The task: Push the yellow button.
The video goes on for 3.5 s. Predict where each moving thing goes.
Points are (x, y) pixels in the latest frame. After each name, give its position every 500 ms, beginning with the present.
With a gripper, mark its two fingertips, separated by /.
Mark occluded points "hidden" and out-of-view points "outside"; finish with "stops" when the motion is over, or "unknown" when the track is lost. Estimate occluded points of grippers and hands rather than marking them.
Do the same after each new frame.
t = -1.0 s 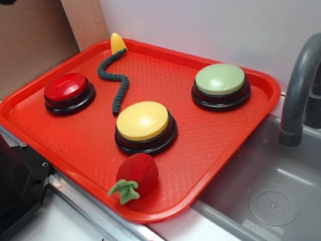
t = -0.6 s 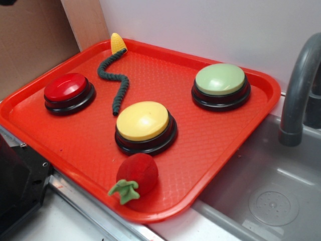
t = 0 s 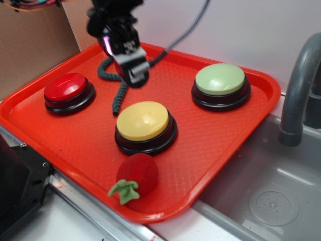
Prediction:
robot's right gripper: (124, 59)/(142, 81) (150, 95)/(165, 121) (153, 105)/(166, 131) (147, 105)/(160, 132) (140, 87)/(152, 114) (136, 70)/(150, 97) (129, 55)/(142, 80) (121, 40)/(135, 64)

